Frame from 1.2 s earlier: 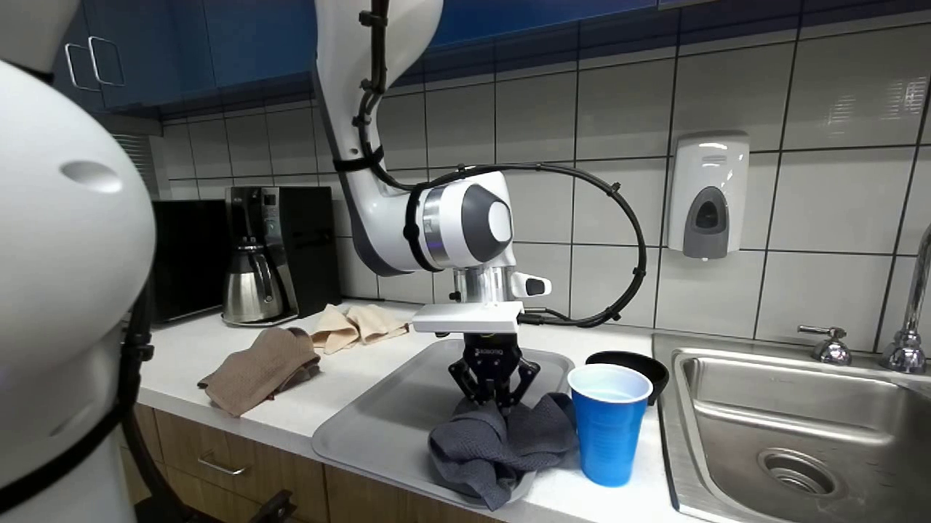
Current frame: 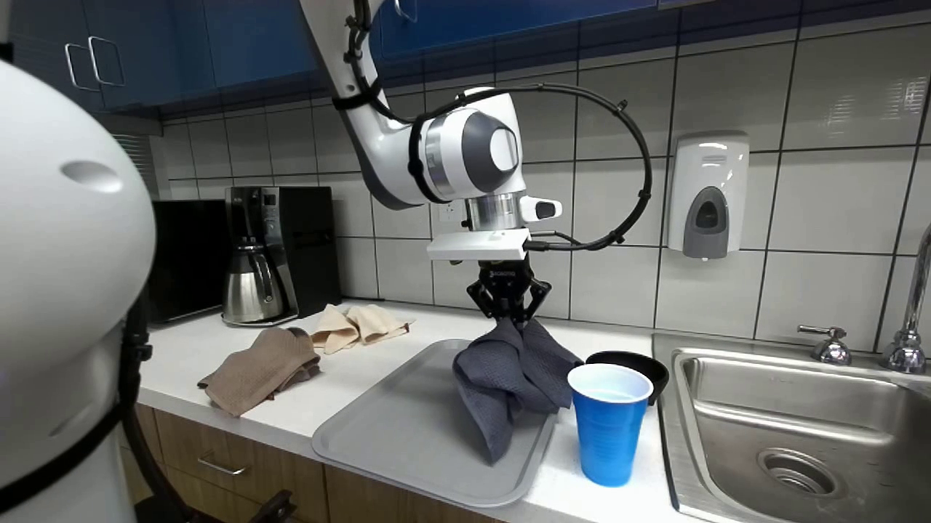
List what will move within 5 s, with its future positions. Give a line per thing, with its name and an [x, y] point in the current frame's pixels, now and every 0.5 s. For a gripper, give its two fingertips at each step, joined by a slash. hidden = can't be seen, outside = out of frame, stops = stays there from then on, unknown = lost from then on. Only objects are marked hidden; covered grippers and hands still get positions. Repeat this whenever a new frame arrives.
dark grey cloth: [512, 378] [519, 357] [524, 339] [531, 331] [538, 323] [541, 315] [542, 305] [541, 301] [542, 308] [542, 317] [541, 325]
gripper: [518, 343]/[512, 342] [523, 324]/[517, 323] [528, 308]/[522, 307] [534, 307]/[529, 307] [540, 301]/[536, 301] [542, 292]/[537, 292] [543, 284]/[539, 284] [542, 279]/[538, 279] [543, 290]/[538, 289] [541, 301]/[536, 300] [538, 311]/[533, 310]

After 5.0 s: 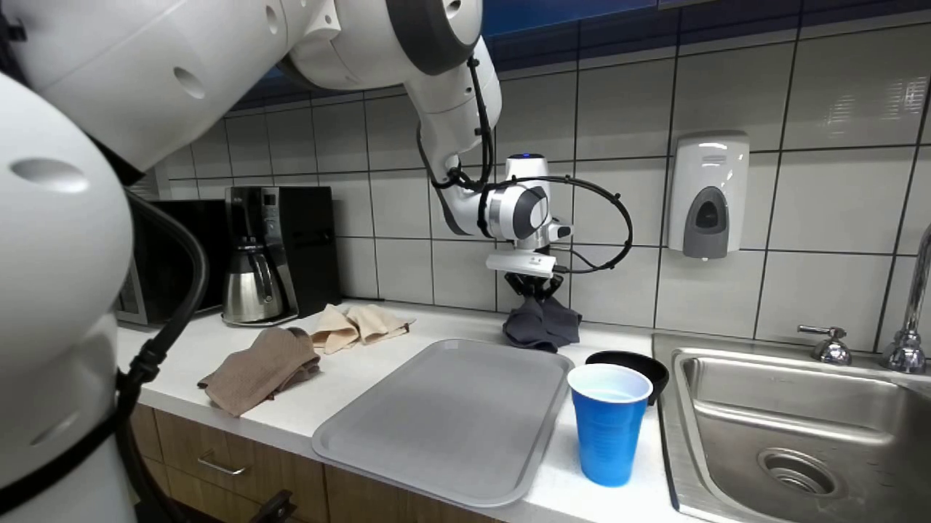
gripper: [538, 311]/[533, 310] [544, 315]/[525, 312] [553, 310]/[517, 305] [552, 308]/[516, 303] [548, 305]/[512, 300] [542, 304]/[505, 299] [537, 303]/[497, 297] [528, 300]/[486, 294] [521, 298]/[477, 292] [520, 286]/[473, 280] [509, 270]/[460, 264]

